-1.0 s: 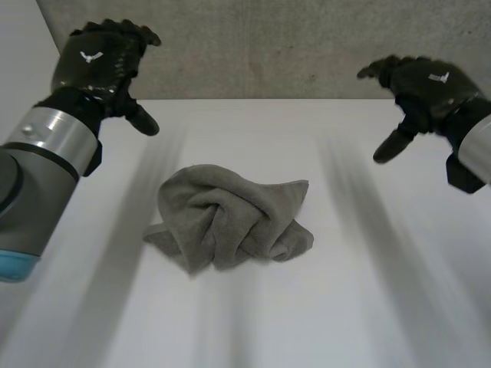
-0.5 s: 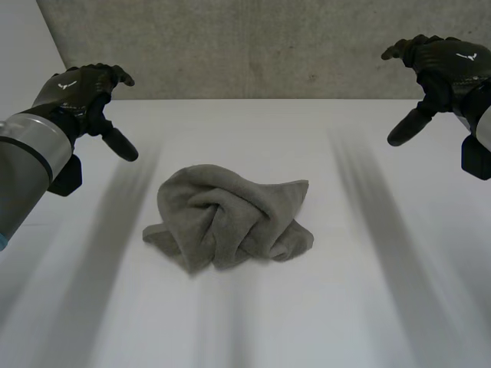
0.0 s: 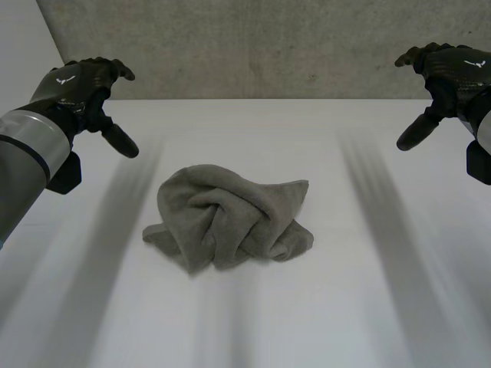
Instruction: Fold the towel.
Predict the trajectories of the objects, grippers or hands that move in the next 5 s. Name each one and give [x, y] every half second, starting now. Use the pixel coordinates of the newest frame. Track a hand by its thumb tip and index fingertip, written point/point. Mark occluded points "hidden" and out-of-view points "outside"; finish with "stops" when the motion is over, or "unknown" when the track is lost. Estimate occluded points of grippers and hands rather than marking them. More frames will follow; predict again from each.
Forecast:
gray towel: [228, 217] [228, 217] [259, 221] [288, 184] [275, 149] [257, 193] [254, 192] [250, 192] [256, 195] [269, 200] [273, 197]
left hand: [135, 153]/[133, 78] [156, 183]/[156, 123] [177, 197]/[180, 168] [179, 148]/[182, 127] [175, 124]/[180, 95] [186, 212]/[196, 183] [178, 212]/[188, 185] [170, 212]/[179, 186] [168, 224]/[178, 200] [169, 243]/[182, 221] [163, 243]/[177, 222]
right hand: [401, 146]/[397, 64] [305, 209]/[277, 144] [312, 214]/[294, 177] [338, 164]/[322, 137] [349, 150]/[327, 115] [354, 244]/[328, 208] [359, 220]/[341, 194] [365, 196]/[354, 179] [371, 186]/[362, 174] [377, 186]/[368, 175] [379, 182]/[370, 171]

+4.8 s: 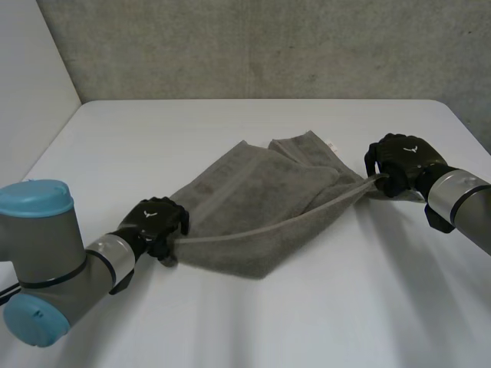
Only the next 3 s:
gray towel: [276, 203] [268, 187] [259, 170] [251, 154] [265, 177] [262, 185] [258, 194]
left hand: [170, 255]/[185, 233] [153, 226]/[164, 206] [136, 198]/[144, 178] [119, 170]/[124, 151] [126, 220]/[135, 195] [114, 201]/[124, 180] [103, 182]/[112, 164]
right hand: [381, 186]/[371, 176] [378, 177]/[367, 164] [375, 167]/[363, 152] [372, 157]/[358, 140] [400, 204]/[389, 190] [396, 188]/[382, 174] [391, 173]/[374, 157]

